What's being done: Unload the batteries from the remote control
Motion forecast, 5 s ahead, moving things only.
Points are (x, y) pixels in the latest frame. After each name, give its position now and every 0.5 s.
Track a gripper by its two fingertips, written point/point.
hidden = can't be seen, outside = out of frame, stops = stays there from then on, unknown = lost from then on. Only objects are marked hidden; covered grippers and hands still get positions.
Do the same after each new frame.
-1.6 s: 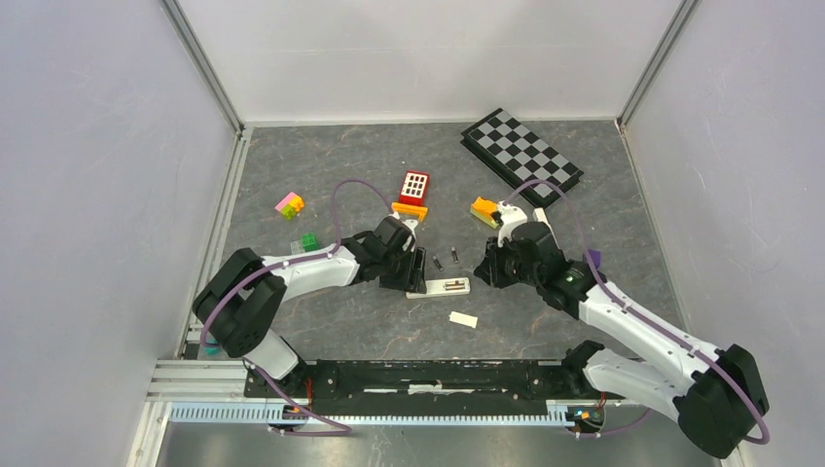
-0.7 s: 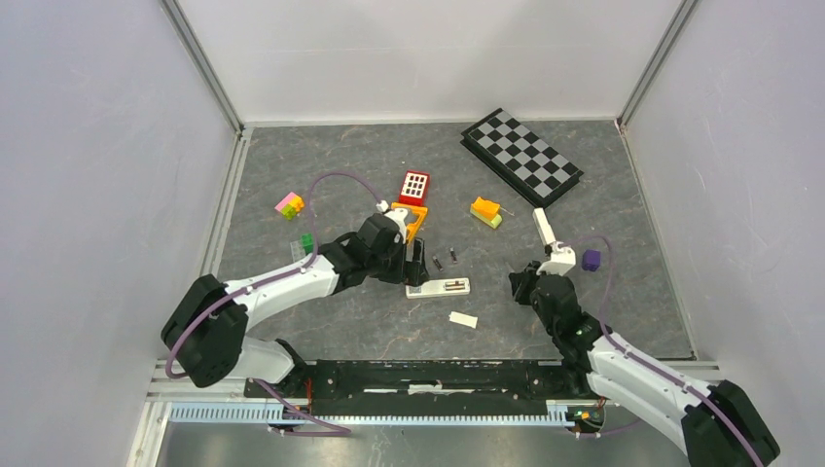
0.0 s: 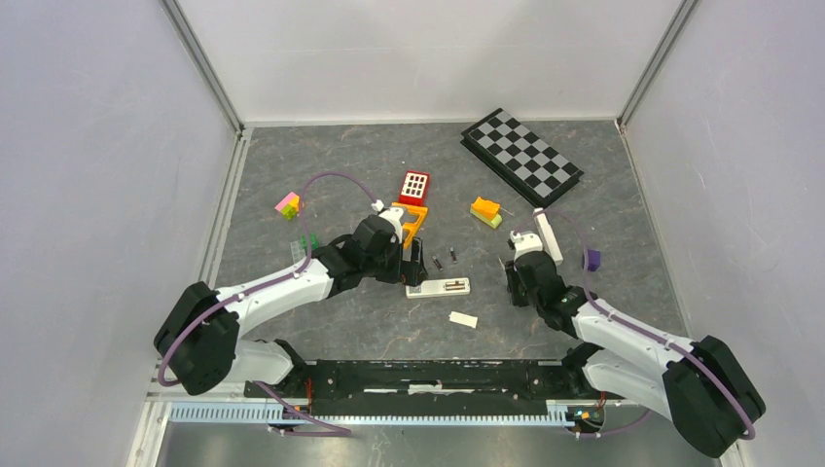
white remote with open battery compartment: (437, 288) (423, 289) (409, 289) (397, 290) (393, 291) (391, 292) hidden (384, 288) stops
slim white remote: (547, 236) (547, 236) (547, 236) (547, 236) (547, 236) (547, 236) (547, 236) (541, 222) (494, 237) (465, 262) (453, 272)
long white remote back cover: (547, 236) (547, 236) (547, 236) (547, 236) (547, 236) (547, 236) (547, 236) (541, 222) (494, 237) (465, 262) (453, 272)
small clear screwdriver: (507, 275) hidden hidden hidden hidden (516, 292) stops
robot's left gripper: (395, 269)/(426, 274) (394, 267)/(425, 272) (389, 259)/(420, 264) (376, 252)/(409, 256) (422, 263)/(446, 273) (443, 292)/(469, 307) (425, 288)/(453, 301) (401, 274)/(432, 284) (408, 238)/(431, 243) (433, 238)/(446, 243) (433, 251)/(447, 248)
robot's right gripper: (509, 287)/(517, 285) (490, 284)/(508, 278) (452, 296)/(468, 290) (419, 292)/(434, 284) (496, 236)/(526, 233) (541, 249)/(568, 249) (542, 255)/(558, 254) (542, 248)/(551, 248) (499, 256)/(504, 254) (473, 287)/(475, 282) (469, 287)/(472, 281)

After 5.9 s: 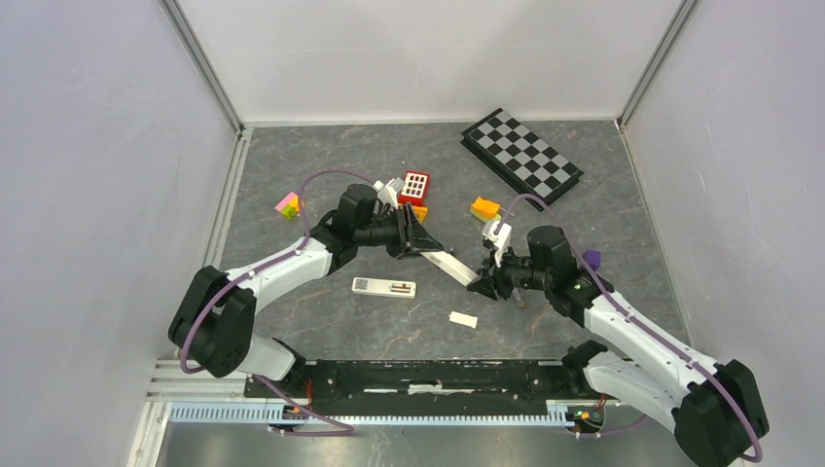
slim white remote: (451, 267) (451, 267) (446, 263) (445, 264) (445, 262) (453, 264) (450, 272) (450, 285) stops
long white remote back cover: (451, 267) (451, 267) (446, 263) (445, 264) (445, 262) (453, 264) (450, 272) (450, 285) stops
robot's left gripper: (434, 251)/(441, 247) (433, 251)/(440, 248) (431, 252)/(437, 246) (430, 256)/(436, 249) (428, 254)/(436, 246) (405, 234)/(422, 227) (400, 238)/(408, 265) (419, 256)/(418, 288) (435, 269)/(431, 294) (438, 267)/(436, 283) (438, 267)/(436, 284)
robot's right gripper: (468, 283)/(472, 276) (467, 284)/(477, 269) (455, 291)/(471, 260) (457, 280)/(470, 256) (457, 271)/(464, 259) (463, 280)/(470, 269) (460, 294)/(461, 284) (463, 306)/(460, 295) stops

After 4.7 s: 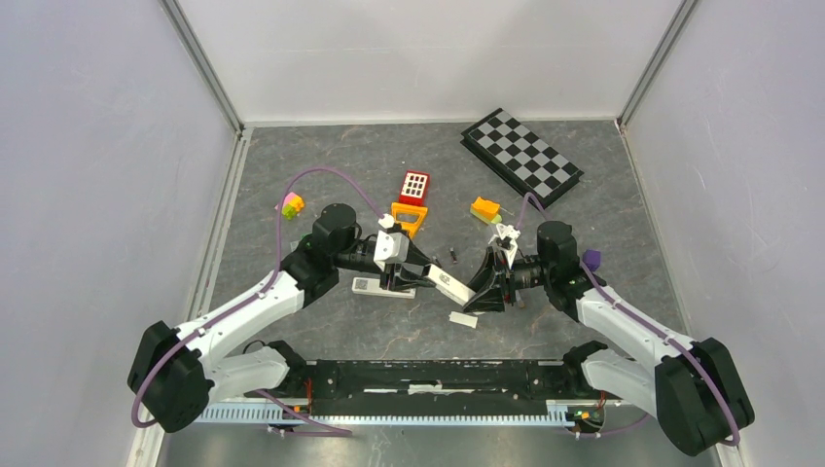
robot's left gripper: (438, 268)/(436, 284) (438, 267)/(436, 288) (439, 272)/(436, 287) (433, 274)/(433, 287) (439, 274)/(440, 287) (441, 275)/(443, 288) (440, 274)/(442, 287) (438, 277)/(440, 289) (438, 279)/(440, 291) (432, 283)/(435, 294) (428, 287)/(430, 299)
robot's right gripper: (462, 307)/(460, 296) (462, 307)/(460, 296) (462, 308)/(460, 297) (457, 289)/(463, 274) (451, 268)/(463, 259) (435, 271)/(447, 262) (436, 273)/(447, 264) (442, 278)/(450, 271) (440, 271)/(451, 261) (439, 274)/(450, 263) (428, 291)/(440, 279)

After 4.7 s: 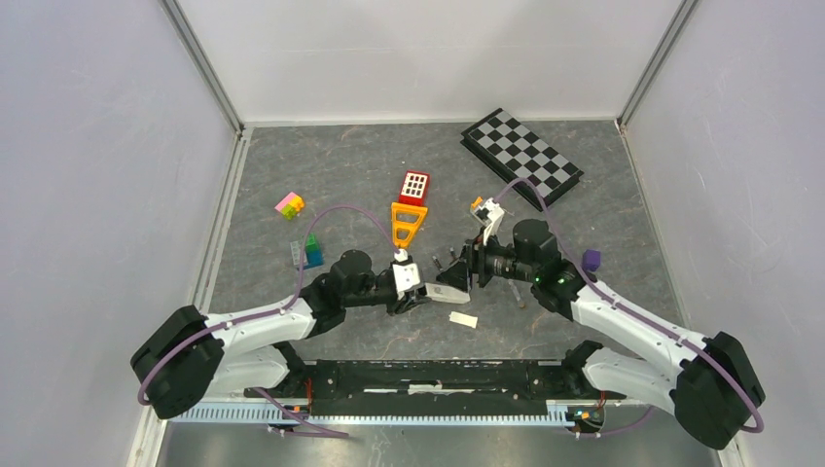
robot's right gripper: (437, 277)/(448, 266) (425, 292)/(439, 281) (428, 286)/(436, 280) (438, 293)/(453, 267) (464, 312)/(464, 275) (460, 307)/(453, 275) (456, 308)/(451, 287) (456, 301)/(454, 289) (459, 298)/(457, 286) stops

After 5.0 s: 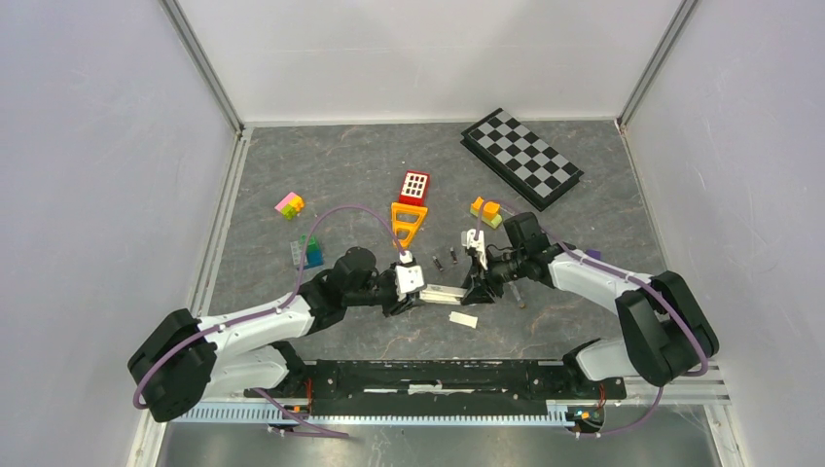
slim white remote: (445, 297) (447, 296) (443, 296) (443, 288) (441, 288) (441, 289) (441, 290) (448, 298) (462, 299) stops
long white remote back cover: (447, 290) (451, 275) (458, 272) (462, 303) (454, 330) (448, 335) (451, 341) stops
robot's left gripper: (423, 290)/(425, 301) (420, 293)/(422, 304) (418, 293)/(421, 304) (418, 285)/(421, 296) (418, 285)/(421, 296) (419, 286)/(422, 297) (420, 287)/(423, 299) (424, 292)/(425, 304) (439, 293)/(441, 304) (436, 282)/(441, 302) (436, 264)/(446, 296)
robot's right gripper: (461, 299)/(461, 289) (464, 285)/(466, 276) (471, 285)/(473, 276) (475, 318)/(477, 309) (469, 342)/(471, 333) (463, 341)/(464, 331) (462, 345)/(463, 333) (463, 323)/(469, 301) (504, 268)/(529, 256) (507, 276)/(527, 271) (509, 289)/(523, 285)

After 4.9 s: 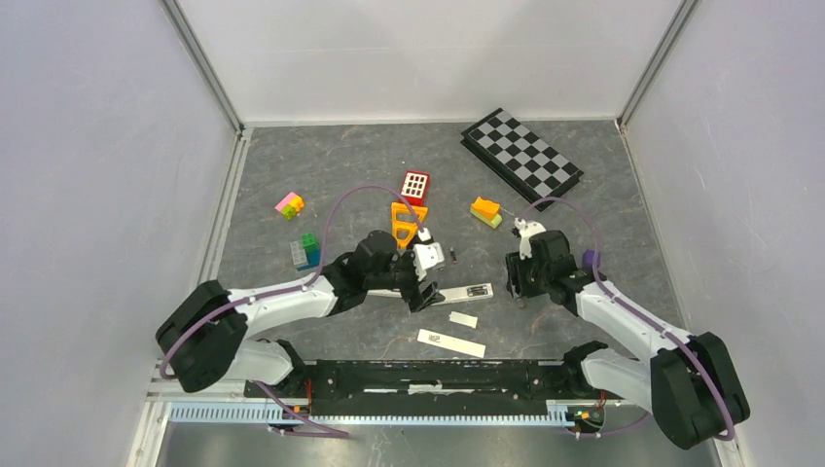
small clear screwdriver: (516, 292) (516, 292) (512, 286) (502, 273) (478, 271) (465, 275) (465, 275) (468, 275) (469, 275) (465, 266) (462, 252)
robot's left gripper: (435, 267)/(445, 297) (421, 240)/(444, 267) (397, 229)/(426, 238) (400, 239)/(428, 246) (422, 241)/(446, 244) (443, 258)/(458, 260) (451, 260)/(460, 259) (456, 261)/(457, 260) (458, 260)/(458, 260) (451, 252)/(451, 252) (438, 239)/(438, 239)
robot's right gripper: (508, 286)/(524, 282) (512, 289)/(522, 287) (510, 287)/(514, 286) (507, 283)/(507, 283) (482, 279)/(482, 279) (472, 283)/(472, 283) (473, 279)/(473, 279) (474, 279)/(474, 279) (472, 282)/(476, 277) (467, 268)/(494, 250) (485, 237)/(507, 227)

